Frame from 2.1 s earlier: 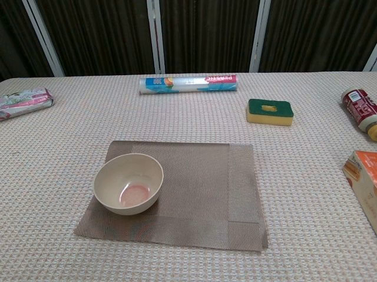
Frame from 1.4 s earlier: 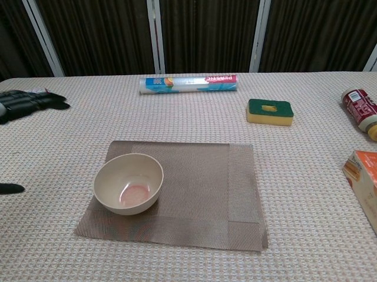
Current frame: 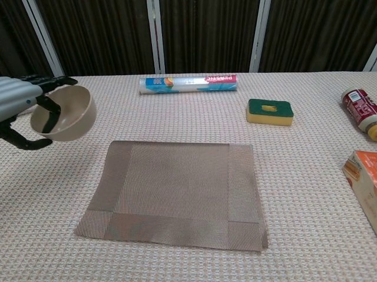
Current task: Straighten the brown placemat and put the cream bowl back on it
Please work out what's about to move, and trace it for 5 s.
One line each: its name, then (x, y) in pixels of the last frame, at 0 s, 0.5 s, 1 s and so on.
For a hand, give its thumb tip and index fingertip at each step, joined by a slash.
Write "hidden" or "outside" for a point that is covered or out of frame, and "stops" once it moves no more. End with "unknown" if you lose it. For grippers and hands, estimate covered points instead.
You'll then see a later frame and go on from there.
cream bowl: (64, 113) (3, 114) (5, 127) (6, 133) stops
left robot hand: (51, 142)/(45, 131) outside outside (22, 157)/(52, 119) (41, 189)/(69, 157) (67, 234)/(92, 209) (73, 237)/(96, 213) (81, 228)/(100, 207) (80, 228)/(95, 211) (81, 227)/(87, 220) (92, 210)/(96, 207)

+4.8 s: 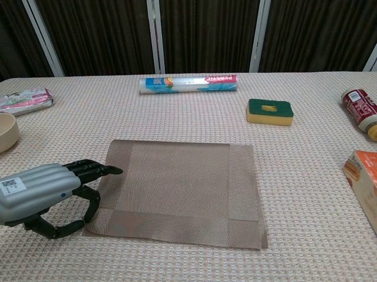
brown placemat: (178, 194) (180, 194) (178, 184) (174, 161) (167, 162) (164, 170) stops
left robot hand: (83, 223)/(87, 221) (107, 189)/(110, 185) (133, 127)/(135, 120) (120, 68)/(119, 61) (88, 82)/(87, 63) (51, 96)/(53, 54) outside outside outside outside outside
right robot hand: outside outside outside outside outside outside (363, 205)/(301, 147) (320, 216)/(269, 172) (283, 212)/(241, 176) (273, 209)/(235, 174) (258, 200)/(224, 169)

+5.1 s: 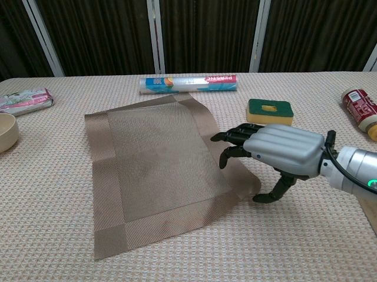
brown placemat: (163, 172) (163, 172) (174, 183) (235, 181) (249, 169) stops
left robot hand: outside outside outside outside outside outside (84, 153)/(110, 109) (101, 157)/(123, 125) (110, 167)/(128, 141) (120, 165)/(135, 147) (128, 157)/(138, 149)
right robot hand: (254, 199)/(222, 167) (242, 194)/(240, 190) (270, 200)/(266, 195) (336, 151)/(331, 148) (353, 114)/(323, 98) (373, 107)/(307, 72) outside outside outside outside outside

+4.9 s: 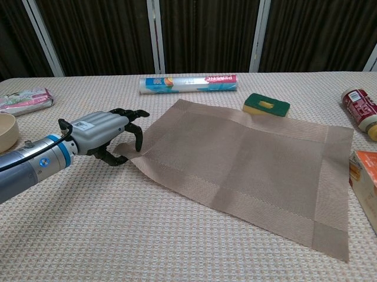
cream bowl: (5, 133) (5, 133) (5, 133) (5, 133) (5, 133) (5, 133) (5, 133) (5, 133) (5, 133) (6, 133) (6, 118)
brown placemat: (249, 169) (252, 171) (232, 182) (207, 194) (191, 200) (181, 204) (174, 207) stops
left robot hand: (127, 159)/(138, 150) (134, 153)/(139, 148) (109, 173)/(115, 169) (78, 199)/(86, 196) (57, 215)/(64, 214) (31, 236)/(69, 195) (0, 220)/(54, 147) outside outside outside outside

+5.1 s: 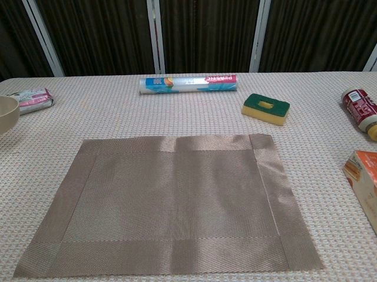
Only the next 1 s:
cream bowl: (6, 115) (68, 104) (167, 173)
left robot hand: outside (49, 122)/(51, 110) (143, 192)/(146, 183)

